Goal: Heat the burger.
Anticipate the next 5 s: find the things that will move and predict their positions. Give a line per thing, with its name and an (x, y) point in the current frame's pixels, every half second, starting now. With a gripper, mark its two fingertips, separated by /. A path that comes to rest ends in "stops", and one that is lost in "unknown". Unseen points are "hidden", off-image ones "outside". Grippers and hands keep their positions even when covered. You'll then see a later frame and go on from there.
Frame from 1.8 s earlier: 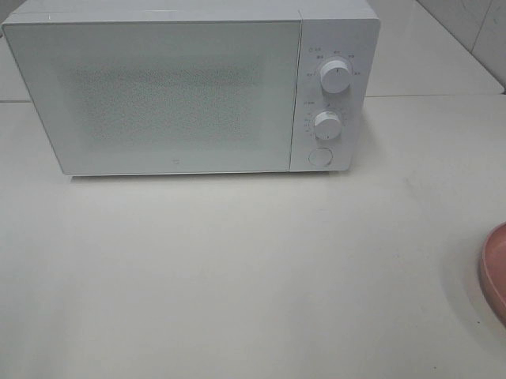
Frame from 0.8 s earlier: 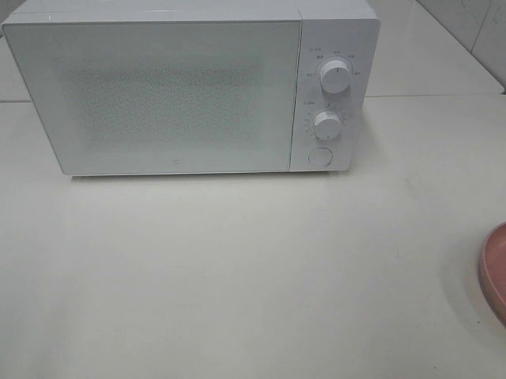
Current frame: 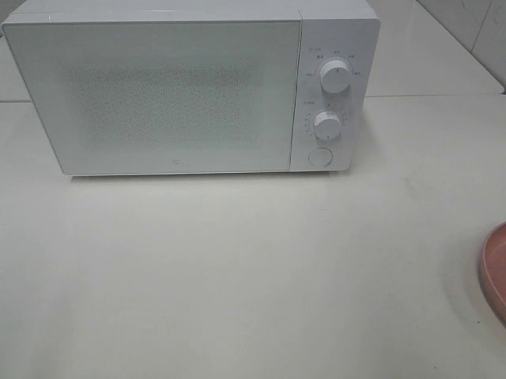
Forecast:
black robot gripper: outside outside outside (477, 109)/(484, 109) (431, 128)/(438, 128) (396, 150)/(402, 150) (361, 155)/(366, 155) (330, 156)/(336, 156) (327, 157)/(331, 158) (338, 157)/(340, 161) (343, 161)/(344, 167)

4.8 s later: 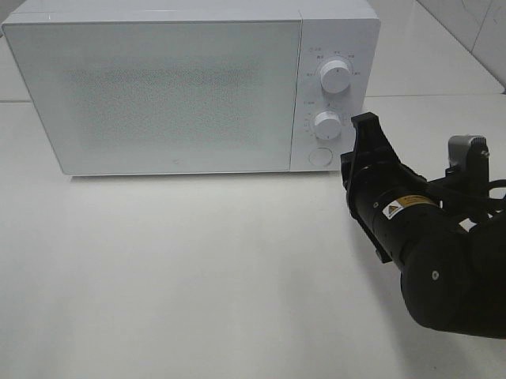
white microwave door: (164, 96) (164, 96) (164, 96) (164, 96) (164, 96) (164, 96) (164, 96) (164, 96) (164, 96) (164, 96) (156, 115)
black robot gripper: (344, 156)/(345, 162) (341, 169)/(342, 175) (342, 171)/(342, 177) (342, 161)/(342, 166) (326, 161)/(326, 167) (321, 152)/(321, 158) (314, 153)/(314, 158) (316, 150)/(316, 155) stops

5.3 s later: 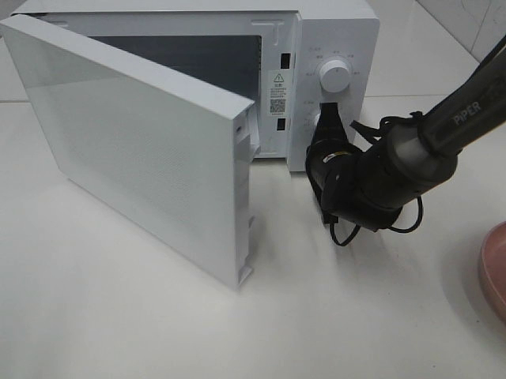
white microwave door: (138, 145) (82, 182) (43, 202) stops
black robot gripper: (316, 149)/(316, 155) (316, 148)/(316, 153) (314, 147)/(314, 152) (303, 163)/(302, 169) (293, 179)/(289, 185) (293, 217)/(289, 220) (354, 250)/(357, 259) (419, 256)/(425, 272) (487, 243)/(492, 268) (491, 285)/(504, 304) (489, 285)/(504, 304)

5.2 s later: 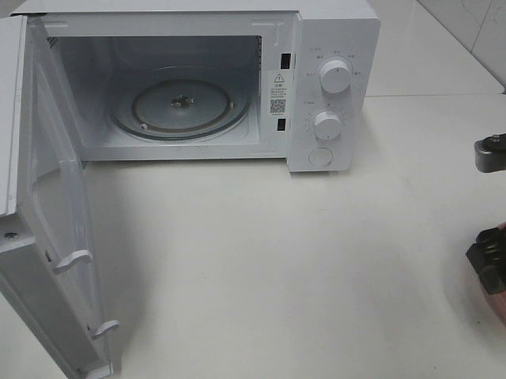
pink plate: (504, 278) (504, 278) (504, 278) hidden hidden hidden hidden hidden hidden hidden (504, 251)
black robot gripper: (488, 286)/(504, 304) (481, 287)/(504, 302) (464, 304)/(504, 304) (474, 308)/(504, 302) (484, 311)/(504, 299) (493, 315)/(504, 297) (504, 298)/(504, 291) (504, 288)/(504, 282) (504, 289)/(504, 283) (504, 295)/(504, 287) (504, 296)/(504, 288)

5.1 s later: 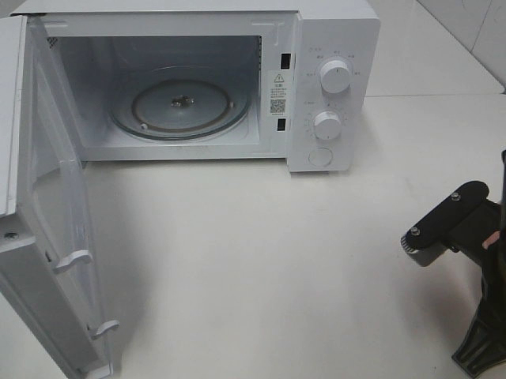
pink plate: (504, 251) (504, 245) (494, 247) (459, 246) (400, 238) (357, 234) (320, 233) (305, 223) (294, 224) (294, 214) (271, 193)
burger: hidden hidden hidden (476, 212) (408, 195) (356, 184) (311, 181) (292, 172) (282, 174) (285, 166) (265, 146)
black robot gripper: (504, 296)/(504, 288) (504, 299)/(504, 290) (501, 305)/(503, 295) (476, 308)/(478, 297) (428, 303)/(429, 292) (392, 299)/(394, 288) (366, 294)/(368, 283) (358, 271)/(361, 261) (359, 258)/(362, 248) (361, 242)/(364, 231) (332, 219)/(335, 209)

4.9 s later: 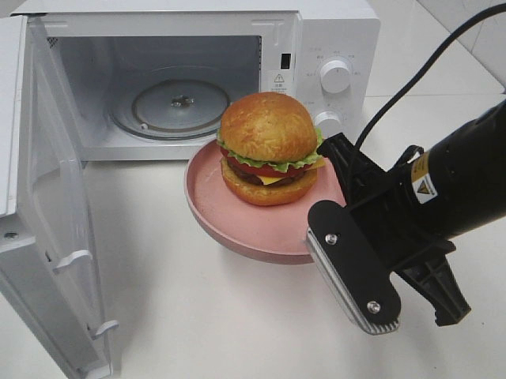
pink plate: (275, 197) (254, 177) (221, 163) (198, 148) (182, 136) (172, 123) (165, 108) (161, 95) (170, 84) (171, 94) (168, 96)
burger: (269, 148) (249, 136) (217, 123) (197, 111) (184, 101) (175, 88) (166, 74) (160, 62) (170, 56) (171, 64) (168, 68)
black robot gripper: (340, 223)/(342, 213) (302, 204)/(304, 194) (260, 188)/(263, 179) (233, 172)/(235, 164) (211, 159)/(214, 151) (195, 146)/(197, 138) (182, 133)/(183, 126) (172, 121)/(173, 113) (179, 111)/(179, 103) (178, 118)/(179, 110) (174, 111)/(175, 103)

